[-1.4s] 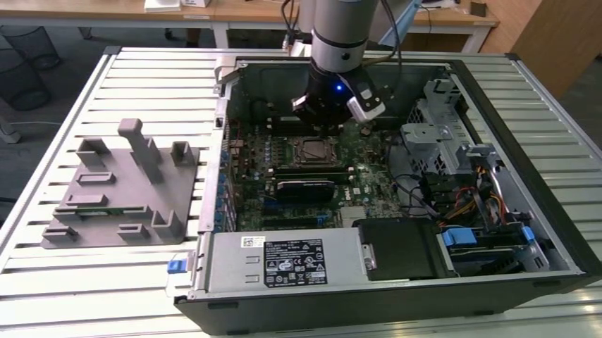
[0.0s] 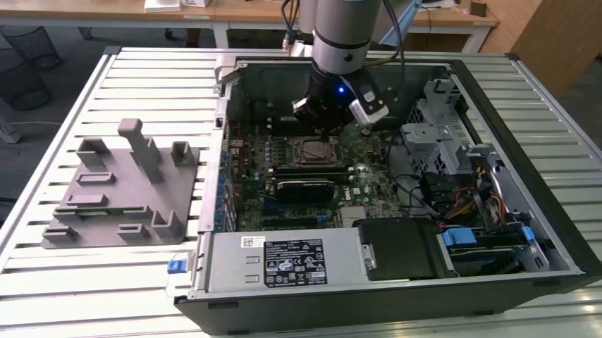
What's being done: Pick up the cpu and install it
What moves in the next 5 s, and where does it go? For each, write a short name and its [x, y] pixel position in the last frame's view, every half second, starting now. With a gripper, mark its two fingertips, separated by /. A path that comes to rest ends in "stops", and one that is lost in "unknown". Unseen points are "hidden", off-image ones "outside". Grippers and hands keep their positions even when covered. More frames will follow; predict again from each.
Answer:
gripper: [322, 143]/[322, 143] [323, 142]/[322, 142] [323, 146]/[323, 146] [324, 153]/[324, 153] [325, 157]/[325, 157] [320, 158]/[320, 158] [313, 160]/[313, 160] [308, 161]/[307, 161] [307, 164]/[307, 164] stops

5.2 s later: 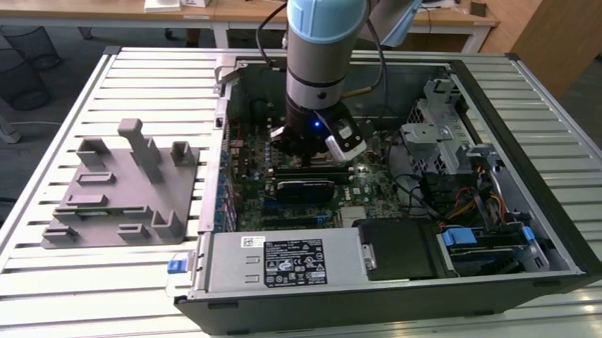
gripper: [304, 167]/[303, 167] [303, 168]/[303, 168] [302, 165]/[302, 165] [301, 168]/[300, 168] [298, 169]/[298, 169] [295, 169]/[294, 169] [293, 168]/[293, 168] stops

